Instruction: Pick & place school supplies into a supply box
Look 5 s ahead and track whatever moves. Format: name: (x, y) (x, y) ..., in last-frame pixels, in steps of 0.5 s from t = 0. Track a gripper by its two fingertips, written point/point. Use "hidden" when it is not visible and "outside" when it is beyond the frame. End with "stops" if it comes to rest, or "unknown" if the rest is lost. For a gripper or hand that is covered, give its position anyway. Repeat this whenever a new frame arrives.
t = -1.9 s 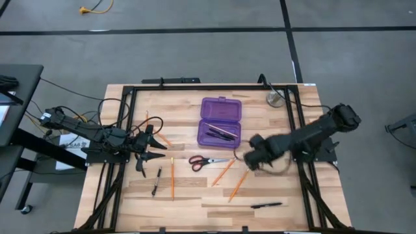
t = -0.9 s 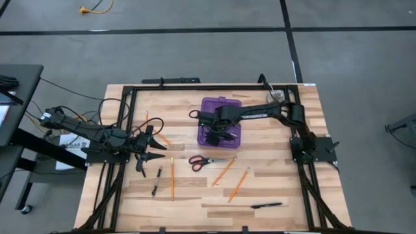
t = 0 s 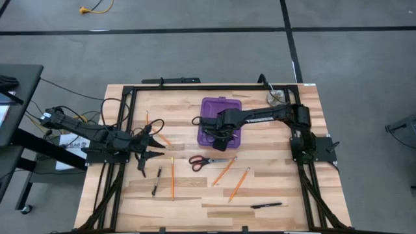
orange pencil: (147, 127) (147, 127) (147, 127) (147, 127) (147, 127) (147, 127) (144, 128) (135, 130) stops
robot's left gripper: (166, 148)/(165, 154) (163, 142)/(163, 145) (165, 132)/(164, 138) (166, 134)/(165, 140) (164, 137)/(162, 142) (165, 137)/(163, 142) (165, 138)/(164, 139) (165, 137)/(165, 138) (179, 136)/(179, 136) (200, 129)/(199, 130) (221, 130)/(221, 131)
robot's right gripper: (222, 136)/(224, 130) (234, 141)/(237, 133) (253, 152)/(256, 145) (256, 160)/(259, 153) (257, 164)/(259, 157) stops

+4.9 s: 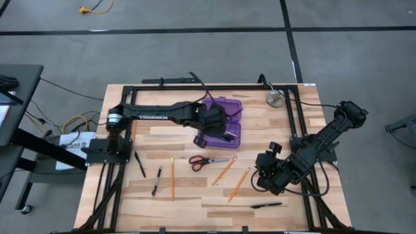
robot's left gripper: (218, 129)/(217, 129) (225, 138)/(224, 138) (222, 139)/(221, 140) (222, 137)/(220, 141) (218, 136)/(216, 141) (201, 137)/(200, 143) (178, 141)/(177, 147) (174, 144)/(173, 150) stops
robot's right gripper: (255, 166)/(258, 158) (256, 166)/(258, 159) (256, 167)/(258, 159) (256, 167)/(258, 159) (257, 169)/(259, 161) (255, 181)/(257, 173) (254, 188)/(256, 181) (257, 210)/(259, 203) (269, 210)/(270, 202) (266, 206)/(268, 199) (265, 203)/(266, 198)

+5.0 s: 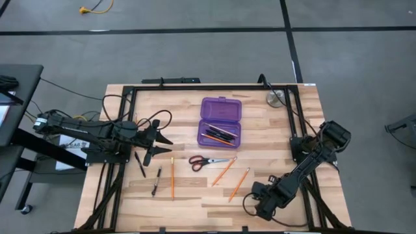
black pen: (268, 205) (268, 205) (268, 205) (261, 189) (253, 173) hidden hidden hidden (220, 125) stops
robot's right gripper: (265, 203)/(266, 198) (265, 199)/(266, 196) (265, 199)/(265, 198) (261, 196)/(262, 196) (250, 176)/(250, 175) (233, 141)/(233, 140) (222, 122)/(222, 121) (220, 127)/(220, 126) (219, 129)/(219, 126) (227, 131)/(227, 127) (237, 142)/(237, 137)

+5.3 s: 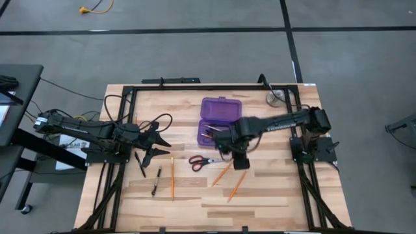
orange pencil: (238, 185) (238, 185) (238, 185) (238, 185) (238, 185) (238, 184) (238, 184) (238, 183) (233, 171) (226, 151) (218, 129)
robot's right gripper: (237, 155)/(236, 150) (239, 179)/(238, 175) (242, 184)/(240, 180) (240, 182)/(237, 178) (240, 184)/(238, 180) (241, 184)/(239, 180) (241, 181)/(239, 179) (239, 180)/(239, 180) (240, 173)/(240, 173) (227, 147)/(227, 147) (217, 128)/(217, 128)

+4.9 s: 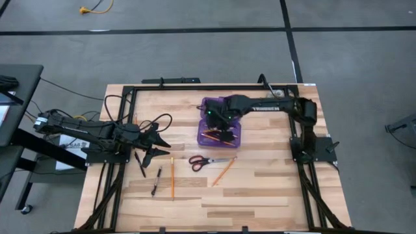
robot's right gripper: (218, 128)/(218, 128) (219, 131)/(219, 131) (215, 131)/(215, 129) (227, 139)/(225, 134) (225, 163)/(223, 158) (224, 175)/(222, 170) (224, 172)/(221, 168) (217, 152)/(215, 147) (209, 135)/(208, 130) (206, 131)/(205, 127) (206, 133)/(205, 129)

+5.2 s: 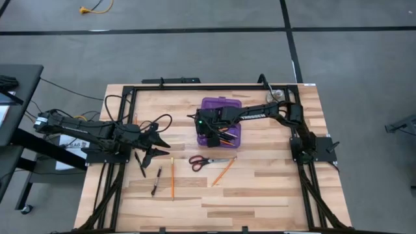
robot's right gripper: (206, 133)/(205, 129) (206, 133)/(206, 128) (209, 131)/(209, 130) (217, 133)/(217, 132) (218, 137)/(218, 135) (224, 160)/(223, 158) (225, 173)/(225, 171) (225, 170)/(224, 167) (224, 173)/(222, 167) (224, 173)/(222, 168) (227, 169)/(225, 164)

